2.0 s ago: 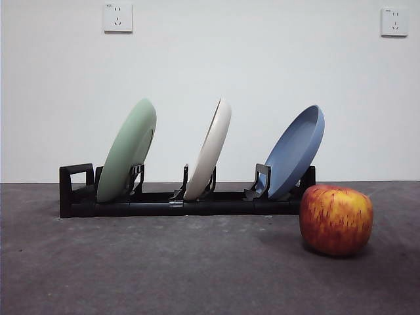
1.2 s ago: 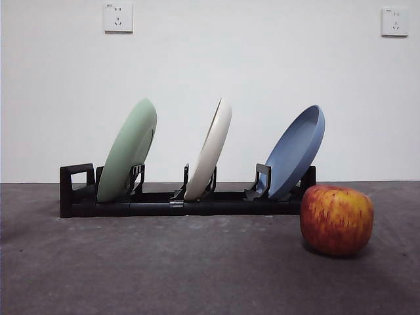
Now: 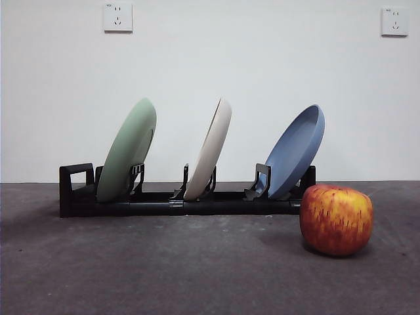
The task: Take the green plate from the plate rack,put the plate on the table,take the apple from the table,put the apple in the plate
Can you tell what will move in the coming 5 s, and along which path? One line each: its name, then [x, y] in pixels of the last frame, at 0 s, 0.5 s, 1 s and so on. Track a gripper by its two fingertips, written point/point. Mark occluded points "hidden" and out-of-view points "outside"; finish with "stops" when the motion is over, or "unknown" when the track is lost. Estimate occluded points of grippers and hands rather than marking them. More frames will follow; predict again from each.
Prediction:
green plate: [127, 150] [127, 150] [127, 150] [127, 150] [126, 149] [133, 131] [124, 44] [119, 1] [7, 9] [29, 138] [103, 219]
left gripper: outside [100, 47]/[114, 36] [104, 49]/[152, 23] [115, 97]/[162, 84] [134, 104]/[153, 103] [148, 90]/[157, 93] outside outside outside [43, 100]/[54, 104] [159, 196]/[174, 203]
right gripper: outside [268, 3]/[298, 22] [261, 0]/[318, 32] [264, 2]/[323, 35] [266, 3]/[326, 36] [267, 4]/[327, 37] [270, 7]/[331, 36] [277, 13]/[337, 37] [283, 18]/[345, 41] [299, 24]/[364, 48] [302, 25]/[367, 49]

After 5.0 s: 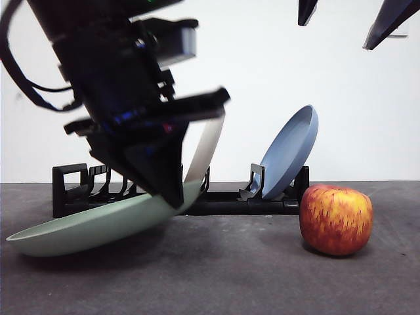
green plate: [106, 222] [110, 238] stops
red and yellow apple: [336, 220] [336, 220] [336, 220] [336, 220] [336, 220] [336, 220] [336, 220] [297, 186] [189, 129] [119, 157] [124, 211]
left gripper: [164, 199]/[178, 207] [167, 239]/[184, 248] [171, 166]/[210, 164] outside outside outside outside outside outside outside outside
right gripper: [302, 25]/[367, 49] [305, 26]/[371, 49] [309, 26]/[374, 50] [337, 29]/[404, 53] outside [387, 115]/[419, 133] [299, 203]/[372, 213] [273, 174]/[332, 183] [165, 112]/[225, 131] [91, 145]/[153, 159] [93, 205]/[158, 208]

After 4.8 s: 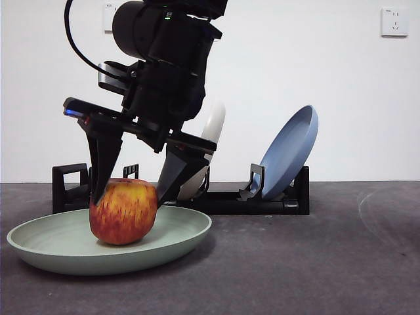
right gripper: [94, 203]/[157, 207] [90, 207]/[159, 211] [86, 201]/[163, 207] [92, 125]/[172, 144] outside outside outside outside outside outside outside

